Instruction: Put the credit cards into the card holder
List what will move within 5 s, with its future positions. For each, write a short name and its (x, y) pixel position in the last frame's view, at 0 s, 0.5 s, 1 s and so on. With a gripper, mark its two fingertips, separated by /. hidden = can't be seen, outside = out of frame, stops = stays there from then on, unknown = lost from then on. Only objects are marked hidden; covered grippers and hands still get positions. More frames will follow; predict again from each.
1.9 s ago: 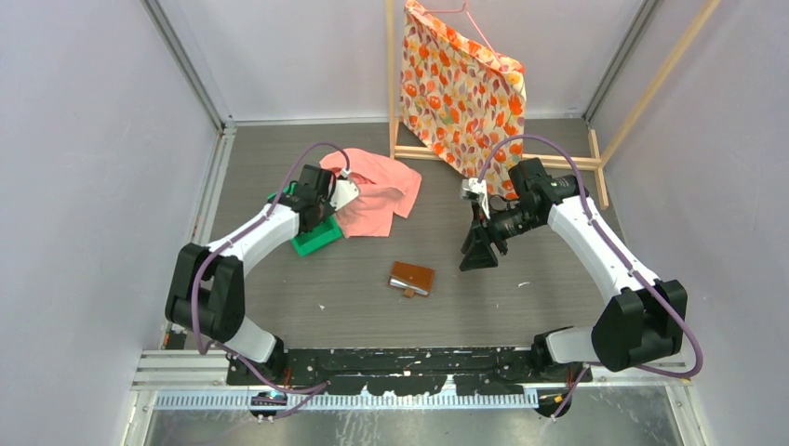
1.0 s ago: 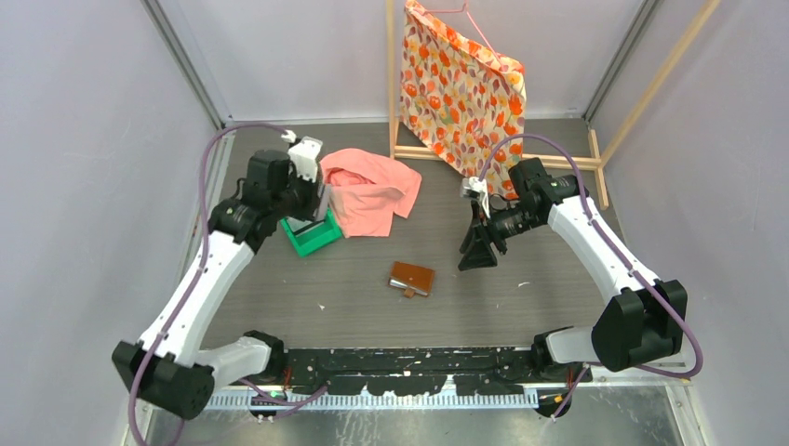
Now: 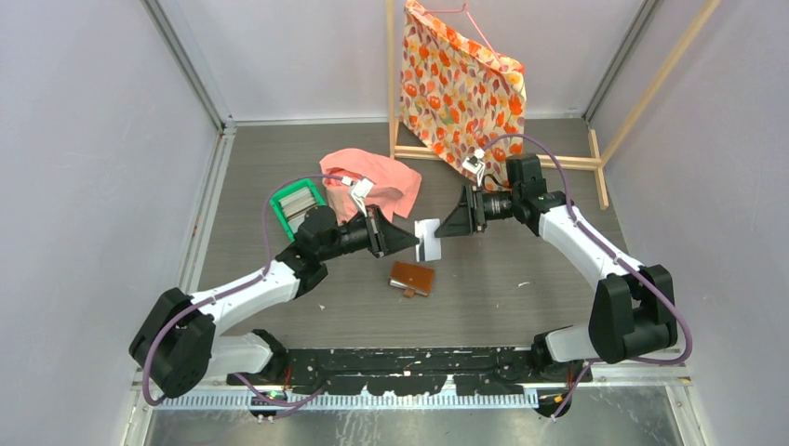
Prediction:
silver credit card with black stripe: (428, 240) (431, 243) (441, 252) (445, 257) (445, 257) (446, 259) (453, 249) (460, 238) (464, 233) stops
brown leather card holder: (412, 278) (412, 278) (412, 278) (412, 278) (412, 278) (422, 271) (432, 275) (441, 280) (440, 279) (431, 274) (423, 267)
robot's left gripper: (418, 239)/(418, 239) (420, 241)/(421, 241) (382, 271)/(392, 272) (380, 288)/(395, 283) (392, 279)/(401, 275) (411, 259)/(417, 257) (424, 255)/(431, 251) (443, 264)/(450, 258) (450, 274)/(454, 271) (452, 296)/(454, 295) (420, 267)/(421, 268)
robot's right gripper: (436, 234)/(440, 232) (436, 229)/(436, 229) (445, 239)/(445, 239) (448, 244)/(448, 244) (448, 245)/(448, 245) (449, 245)/(449, 245) (453, 241)/(454, 240) (461, 226)/(461, 226) (470, 221)/(470, 221) stops

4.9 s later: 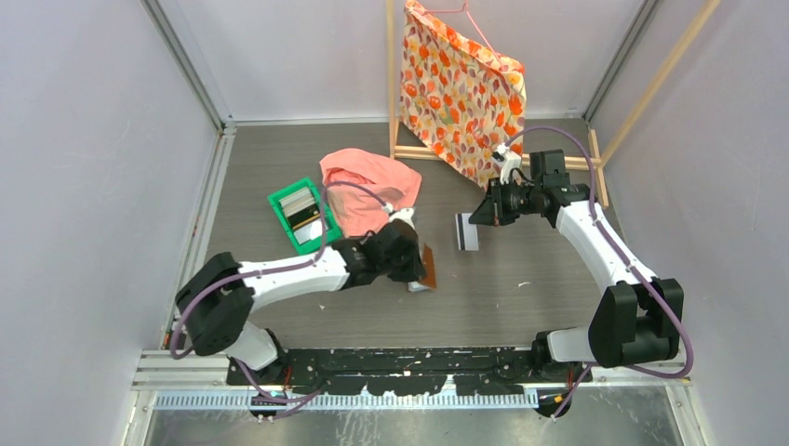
silver credit card with black stripe: (467, 232) (461, 224) (460, 212) hidden hidden hidden (466, 259) stops
brown leather card holder: (423, 269) (420, 261) (420, 267) (421, 266) (429, 269) (437, 273) (442, 277) (442, 278) (441, 278) (440, 276) (436, 274)
robot's left gripper: (424, 273)/(425, 273) (425, 268)/(426, 268) (430, 271)/(431, 272) (429, 269)/(437, 273) (433, 266)/(451, 275) (432, 254)/(443, 259) (436, 263)/(456, 273) (431, 265)/(456, 289) (425, 260)/(450, 286) (423, 261)/(446, 287) (425, 263)/(442, 279)
robot's right gripper: (471, 220)/(471, 220) (472, 212)/(472, 212) (461, 214)/(461, 214) (465, 236)/(465, 236) (470, 245)/(470, 245) stops

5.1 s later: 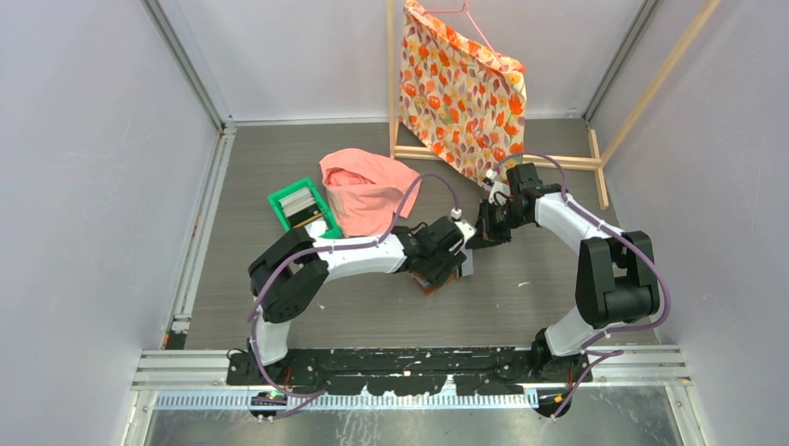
silver credit card with black stripe: (465, 259) (464, 257) (448, 241) (447, 246) (445, 254) (442, 262) (440, 269) (436, 269) hidden hidden hidden
robot's left gripper: (426, 263)/(441, 278) (425, 261)/(434, 267) (421, 272)/(428, 274) (418, 275)/(426, 276) (413, 272)/(420, 272) (420, 267)/(426, 265) (412, 268)/(428, 259) (383, 257)/(411, 252) (431, 259)/(440, 260) (463, 276)/(473, 278) (436, 270)/(446, 271)
robot's right gripper: (468, 247)/(468, 247) (467, 245)/(467, 245) (454, 228)/(454, 228) (455, 238)/(455, 238) (454, 248)/(454, 248) (446, 256)/(446, 256) (446, 258)/(446, 258) (439, 258)/(439, 258) stops

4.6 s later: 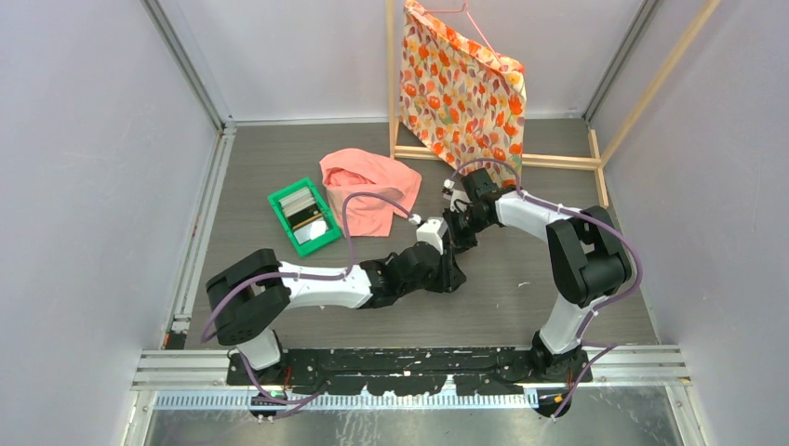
silver credit card with black stripe: hidden hidden (434, 265) (433, 259) (433, 258) (429, 261) (424, 264) (419, 265) stops
robot's left gripper: (454, 274)/(465, 276) (427, 268)/(438, 269) (407, 263)/(418, 263) (404, 268)/(411, 268) stops
robot's right gripper: (438, 257)/(438, 257) (438, 257)/(438, 257) (437, 255)/(437, 255) (436, 244)/(436, 244) (437, 246)/(437, 246) (434, 250)/(434, 250) (431, 254)/(431, 254) (423, 255)/(423, 255) (418, 253)/(421, 254) (420, 253)/(427, 253) (428, 256)/(428, 256)

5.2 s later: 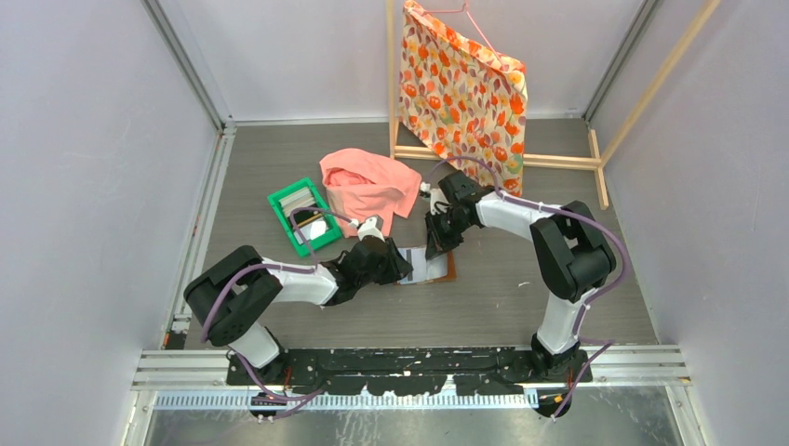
silver credit card with black stripe: (417, 265) (413, 265) (410, 265) (408, 266) (406, 266) (404, 266) stops
robot's left gripper: (403, 268)/(410, 266) (402, 268)/(412, 266) (398, 269)/(410, 266) (393, 270)/(406, 268) (391, 270)/(404, 267) (392, 271)/(405, 268) (391, 271)/(404, 268) (391, 272)/(403, 267) (383, 274)/(395, 270) (384, 275)/(394, 271) (380, 278)/(390, 275)
robot's right gripper: (428, 257)/(429, 257) (425, 259)/(425, 259) (420, 260)/(420, 260) (419, 260)/(419, 260) (417, 261)/(417, 261) (414, 259)/(414, 259) (409, 257)/(409, 257) stops

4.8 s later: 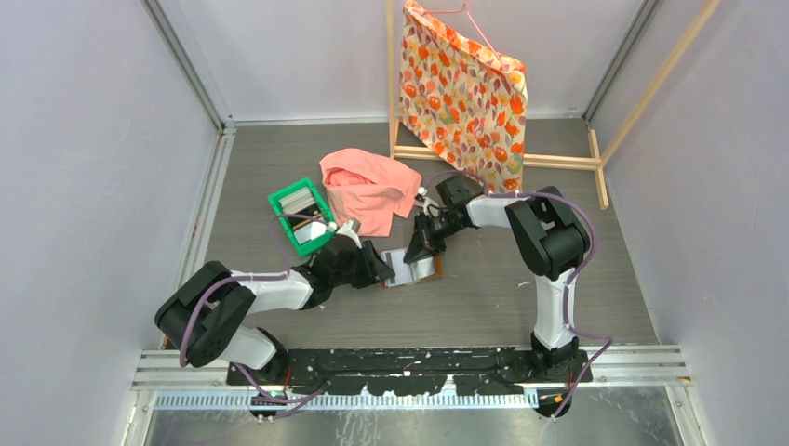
silver credit card with black stripe: (398, 267) (400, 267) (401, 266) (402, 266) (402, 267) (403, 267) (408, 264) (413, 261) (421, 257) (429, 256) (430, 258)
robot's left gripper: (384, 275)/(393, 272) (378, 277)/(388, 274) (387, 270)/(394, 268) (390, 277)/(398, 274) (392, 278)/(399, 275) (395, 276)/(399, 274) (400, 269)/(402, 268) (406, 264)/(410, 262) (417, 255)/(423, 252) stops
robot's right gripper: (405, 261)/(406, 262) (409, 264)/(411, 264) (409, 264)/(412, 265) (410, 264)/(412, 265) (410, 264)/(412, 265) (410, 264)/(412, 265) (410, 262)/(414, 262) (416, 253)/(419, 253) (426, 242)/(428, 242) (432, 230)/(434, 230) (430, 248)/(432, 248)

